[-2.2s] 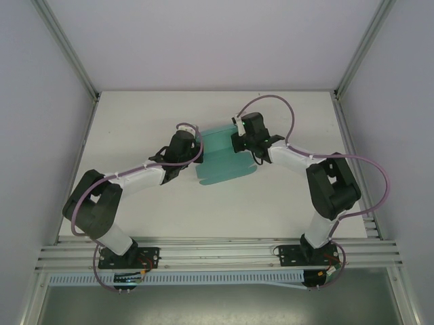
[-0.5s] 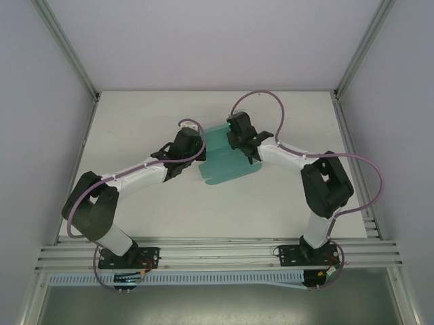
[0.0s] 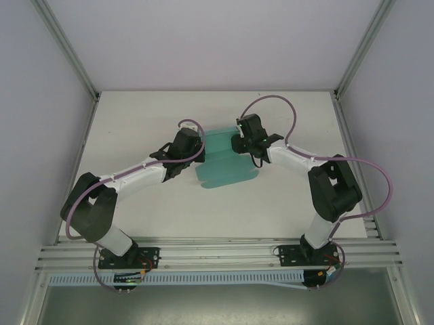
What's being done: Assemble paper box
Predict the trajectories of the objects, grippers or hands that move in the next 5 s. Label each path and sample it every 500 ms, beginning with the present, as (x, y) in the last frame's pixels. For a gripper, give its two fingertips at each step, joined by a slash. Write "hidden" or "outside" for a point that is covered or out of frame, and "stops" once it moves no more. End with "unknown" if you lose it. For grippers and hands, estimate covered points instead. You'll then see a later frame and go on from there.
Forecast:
teal paper box: (225, 156) (224, 154) (223, 157) (228, 154) (229, 153) (227, 152) (227, 152) (227, 152) (224, 151) (222, 150) (219, 148)
robot's right gripper: (235, 140)/(242, 139) (232, 139)/(238, 139) (234, 143)/(235, 142) (241, 136)/(242, 135) (239, 136)/(249, 135) (238, 137)/(247, 136) (235, 138)/(242, 138) (238, 138)/(239, 138) (244, 134)/(245, 134) (244, 135)/(250, 135) (224, 131)/(244, 126)

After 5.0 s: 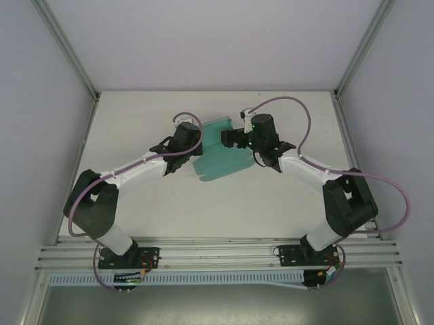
teal paper box: (219, 148) (220, 160) (216, 167) (210, 169) (205, 167) (208, 167) (208, 167) (208, 167) (207, 154) (214, 145) (223, 146)
robot's left gripper: (193, 138)/(194, 138) (198, 141)/(198, 141) (204, 155)/(205, 155) (197, 154)/(198, 154) (196, 151)/(197, 153) (204, 136)/(214, 147) (173, 119)/(198, 125) (146, 139)/(171, 136) (141, 142)/(167, 138) (144, 139)/(169, 136) (172, 140)/(193, 143)
robot's right gripper: (223, 131)/(244, 126) (252, 132)/(273, 132) (268, 143)/(292, 145) (276, 149)/(299, 152) (278, 149)/(300, 153) (275, 150)/(297, 153) (238, 147)/(256, 136) (208, 154)/(211, 137) (208, 149)/(209, 147) (239, 156)/(240, 156) (235, 157)/(248, 157)

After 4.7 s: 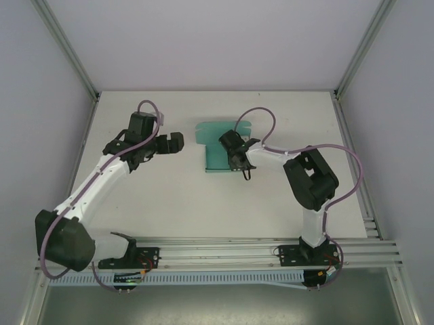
teal paper box: (223, 146) (223, 146) (223, 146) (223, 146) (224, 140) (225, 135) (226, 131) (226, 134) (226, 136) stops
robot's left gripper: (154, 139)/(178, 137) (179, 135)/(199, 141) (196, 122)/(207, 133) (202, 126)/(206, 133) (206, 133)/(206, 133) (207, 121)/(207, 121) (208, 116)/(208, 116) (211, 120)/(211, 120) (210, 124)/(210, 124) (213, 127)/(213, 127) (215, 131)/(215, 131)
robot's right gripper: (238, 162)/(242, 161) (234, 148)/(255, 145) (243, 128)/(257, 114) (242, 134)/(248, 124) (247, 129)/(247, 129) (246, 122)/(246, 122) (243, 115)/(243, 115) (242, 122)/(242, 122) (240, 126)/(240, 126) (241, 128)/(241, 128) (243, 134)/(243, 134)

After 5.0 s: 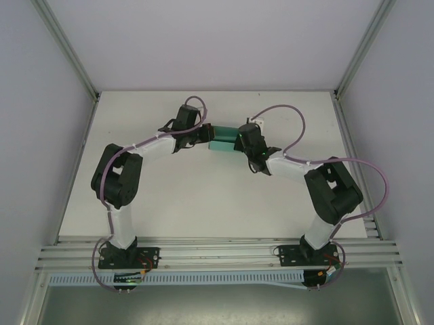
teal paper box: (226, 138) (227, 148) (225, 151) (225, 152) (224, 150) (224, 152) (224, 155) (223, 155) (221, 156) (222, 155) (230, 152)
robot's left gripper: (215, 131)/(215, 131) (217, 147)/(221, 147) (205, 155)/(217, 154) (193, 147)/(214, 143) (204, 146)/(219, 138) (207, 147)/(214, 143) (206, 149)/(212, 146) (207, 150)/(210, 148) (203, 152)/(204, 151) (199, 151)/(205, 148) (206, 117)/(223, 132)
robot's right gripper: (243, 134)/(243, 134) (246, 141)/(246, 141) (243, 146)/(243, 146) (244, 147)/(244, 147) (242, 148)/(242, 148) (238, 160)/(247, 158) (232, 162)/(253, 156) (242, 147)/(260, 151) (230, 147)/(241, 154) (227, 147)/(231, 151) (236, 142)/(240, 147)

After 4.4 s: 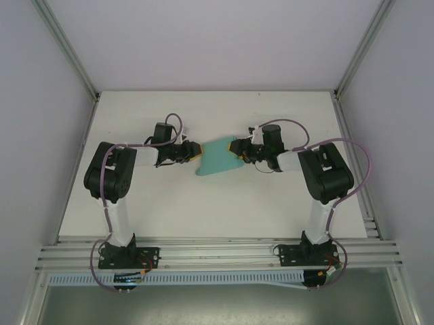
teal paper box: (220, 156) (229, 152) (237, 149) (245, 146) (245, 145) (246, 144) (245, 143) (243, 146) (235, 153) (229, 160) (227, 163)
robot's left gripper: (201, 152)/(204, 150) (199, 119)/(217, 127) (224, 135)/(234, 160) (233, 135)/(237, 160) (233, 137)/(235, 161) (232, 138)/(233, 149) (231, 138)/(232, 147) (226, 141)/(228, 151) (222, 149)/(223, 159) (217, 156)/(219, 165) (216, 162)/(218, 170)
robot's right gripper: (227, 147)/(231, 151) (233, 144)/(237, 148) (249, 140)/(253, 146) (250, 138)/(253, 145) (251, 137)/(253, 146) (253, 136)/(255, 145) (252, 130)/(257, 151) (267, 129)/(275, 150) (285, 119)/(303, 127) (257, 139)/(269, 128) (246, 149)/(253, 141)

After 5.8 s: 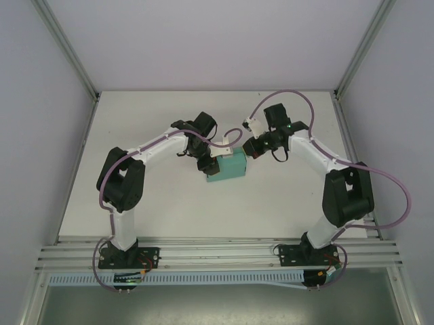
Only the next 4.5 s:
robot's left gripper: (216, 161)/(218, 169) (216, 161)/(218, 169) (216, 161)/(218, 169) (215, 159)/(219, 170) (215, 158)/(220, 171) (210, 145)/(222, 164) (196, 149)/(202, 154) (202, 153)/(202, 153) stops

